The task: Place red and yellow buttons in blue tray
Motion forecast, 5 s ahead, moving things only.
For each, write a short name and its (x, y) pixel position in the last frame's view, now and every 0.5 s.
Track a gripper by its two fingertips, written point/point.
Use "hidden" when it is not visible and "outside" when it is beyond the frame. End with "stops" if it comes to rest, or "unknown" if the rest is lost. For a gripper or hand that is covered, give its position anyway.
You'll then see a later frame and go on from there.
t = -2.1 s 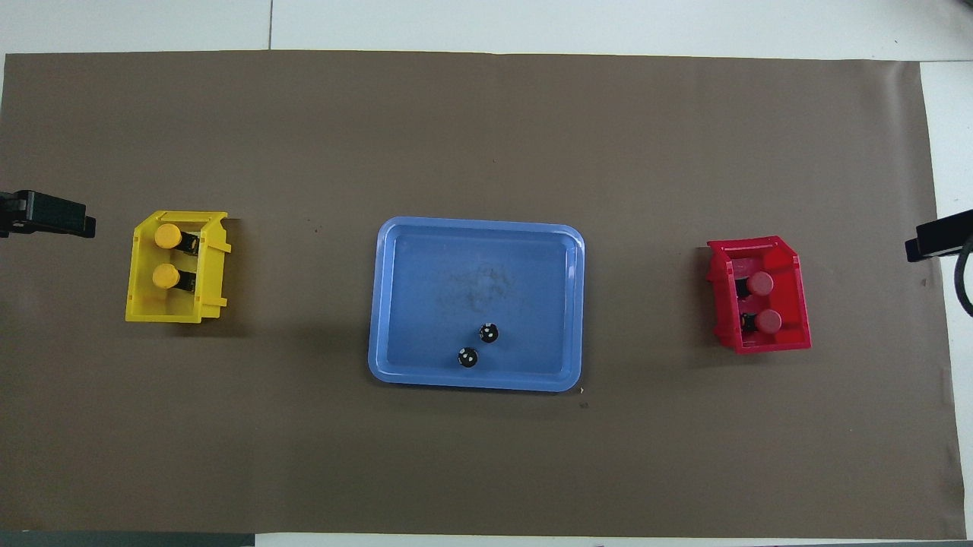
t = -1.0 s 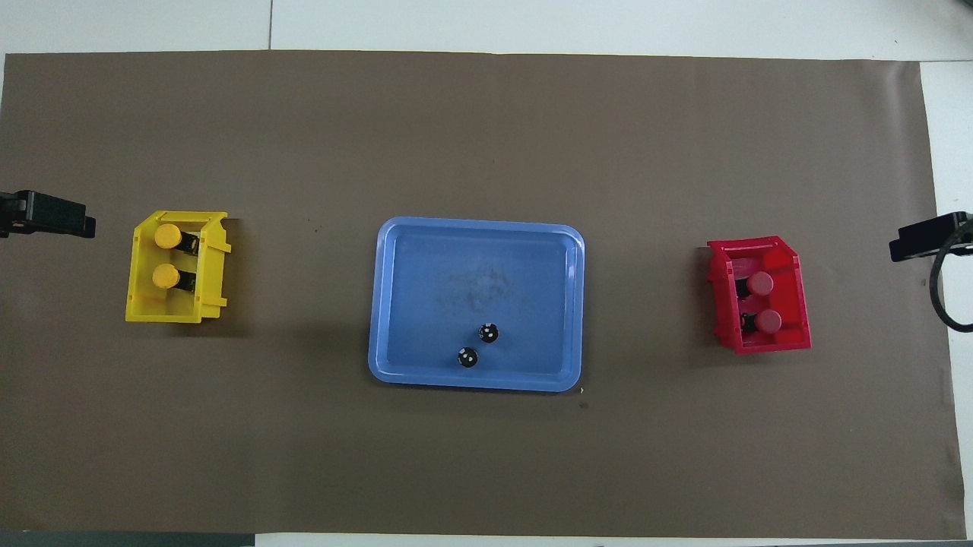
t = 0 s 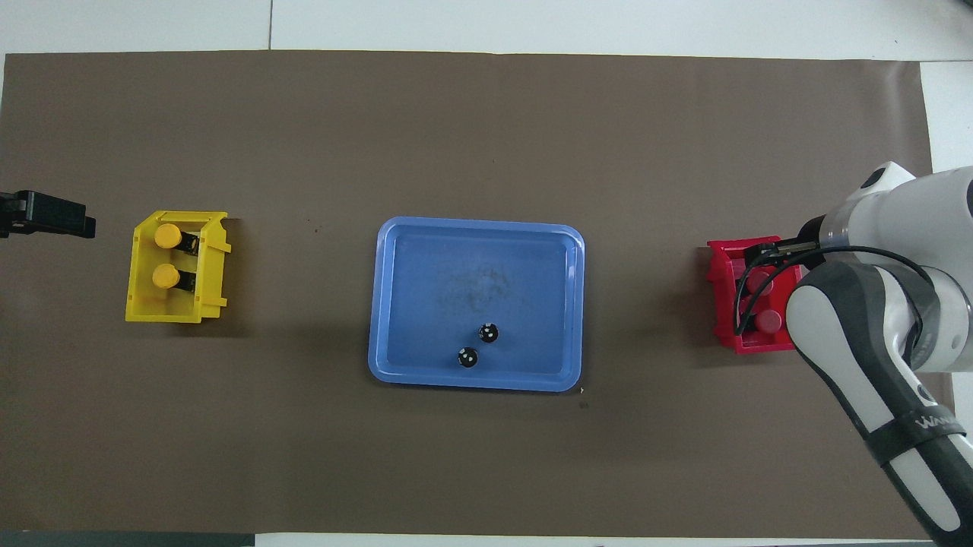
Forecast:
red button: (756, 284) (756, 284) (756, 284) (756, 284) hidden hidden hidden hidden hidden (490, 272) (490, 272)
yellow button: (175, 239) (175, 239) (175, 239) (175, 239) (175, 239) (175, 239) (175, 239) (175, 239) (175, 239) (171, 235) (160, 224)
robot's left gripper: (83, 227)/(2, 227) (83, 227)/(2, 227) (83, 227)/(2, 228) (83, 227)/(2, 228) (83, 227)/(2, 228) (84, 227)/(2, 227) (140, 217)/(71, 218) (172, 212)/(122, 214) (183, 231)/(137, 233) (188, 238)/(145, 240) (162, 226)/(136, 227)
robot's right gripper: (791, 256)/(750, 260) (779, 271)/(742, 274) (772, 281)/(739, 284) (777, 275)/(752, 277) (737, 227)/(708, 227) (543, 248)/(515, 244) (500, 269)/(476, 265) (516, 268)/(471, 260) (683, 231)/(616, 226) (815, 296)/(756, 302) (800, 313)/(756, 319)

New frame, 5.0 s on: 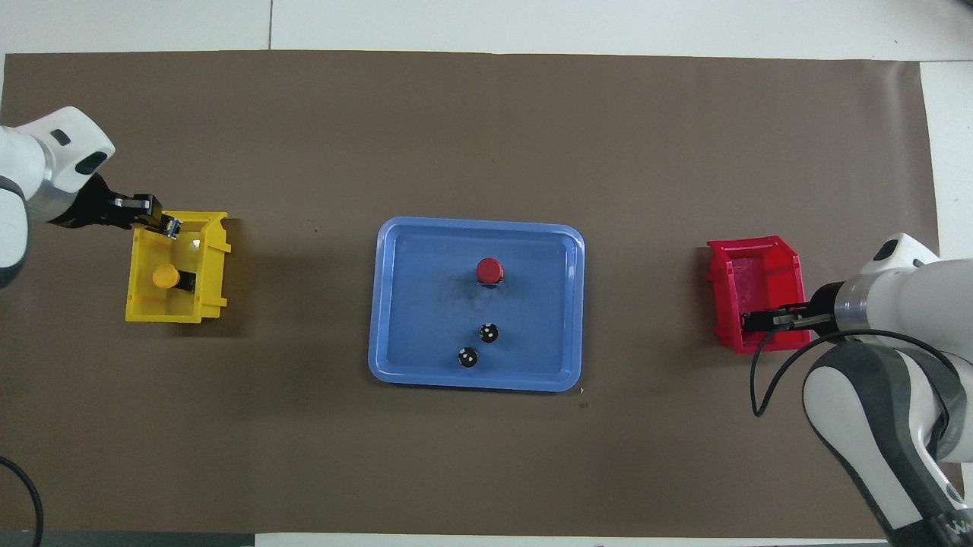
red button: (763, 322) (763, 322) (763, 322) (763, 322) (765, 318) (774, 293) (658, 240) hidden hidden hidden (549, 277)
yellow button: (160, 223) (265, 209) (409, 251) hidden (442, 275) stops
robot's left gripper: (157, 223)/(131, 223) (319, 217)/(291, 217) (425, 260)/(400, 261) (452, 275)/(427, 277) (415, 237)/(354, 245) (217, 206)/(157, 212) (172, 240)/(127, 244) (179, 267)/(136, 270) (187, 274)/(144, 278) (178, 274)/(153, 276) (156, 254)/(128, 255)
robot's right gripper: (800, 312)/(756, 318) (787, 305)/(750, 310) (788, 309)/(754, 315) (784, 313)/(752, 319) (779, 317)/(753, 321) (800, 291)/(775, 296) (684, 235)/(654, 234) (573, 245)/(547, 243) (568, 274)/(543, 272) (574, 277)/(534, 274) (691, 230)/(623, 222)

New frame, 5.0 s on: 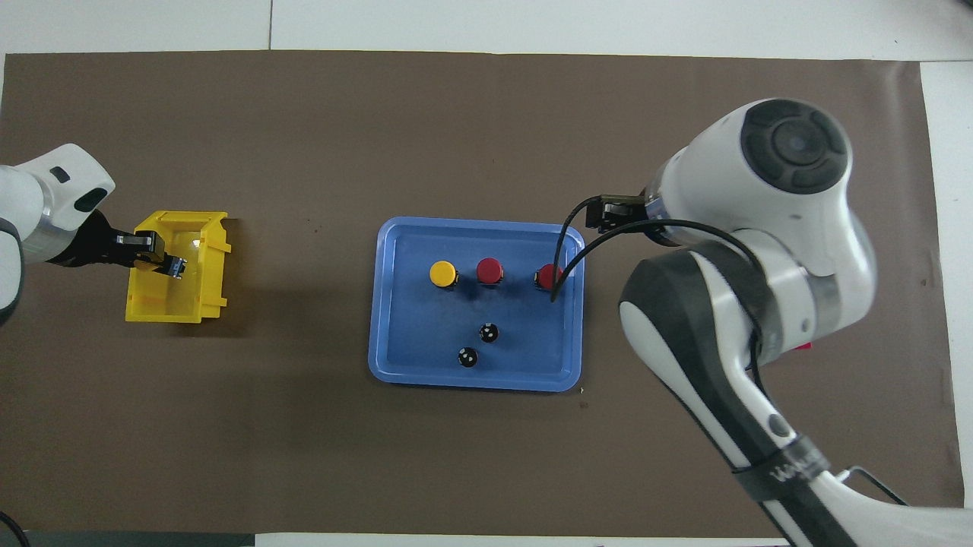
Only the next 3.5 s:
yellow button: (161, 263) (314, 248) (385, 268) (410, 272) stops
robot's left gripper: (159, 258)/(132, 259) (327, 239)/(298, 243) (396, 262)/(370, 268) (415, 265)/(391, 271) (411, 265)/(387, 270) (417, 263)/(379, 272) (387, 242)/(330, 254) (245, 202)/(174, 202)
robot's right gripper: (672, 233)/(606, 226) (877, 244)/(793, 232) outside/(897, 263) outside/(890, 254) stops

